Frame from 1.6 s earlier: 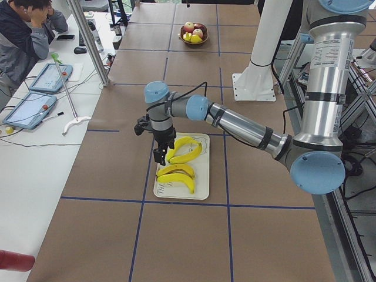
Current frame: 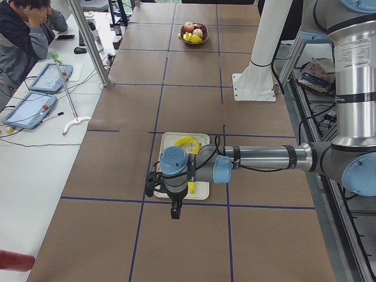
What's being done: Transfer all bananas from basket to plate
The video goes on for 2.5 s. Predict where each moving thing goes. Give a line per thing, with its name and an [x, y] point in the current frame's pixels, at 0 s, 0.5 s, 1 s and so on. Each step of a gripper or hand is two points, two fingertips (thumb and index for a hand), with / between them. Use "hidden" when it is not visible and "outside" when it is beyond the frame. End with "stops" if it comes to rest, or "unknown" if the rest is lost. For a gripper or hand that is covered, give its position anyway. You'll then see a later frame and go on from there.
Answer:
human hand on the left: [29, 9]/[39, 6] [23, 6]/[30, 3] [20, 5]/[25, 1] [20, 6]/[27, 2] [21, 6]/[29, 3] [22, 6]/[29, 4]
human hand on the right: [49, 6]/[45, 6] [46, 5]/[40, 3] [43, 4]/[37, 1] [44, 5]/[38, 2] stops
robot's left gripper: [178, 215]/[181, 194] [174, 211]/[178, 190] [176, 209]/[181, 188] [183, 208]/[187, 187] [183, 202]/[188, 182] [183, 202]/[188, 181]

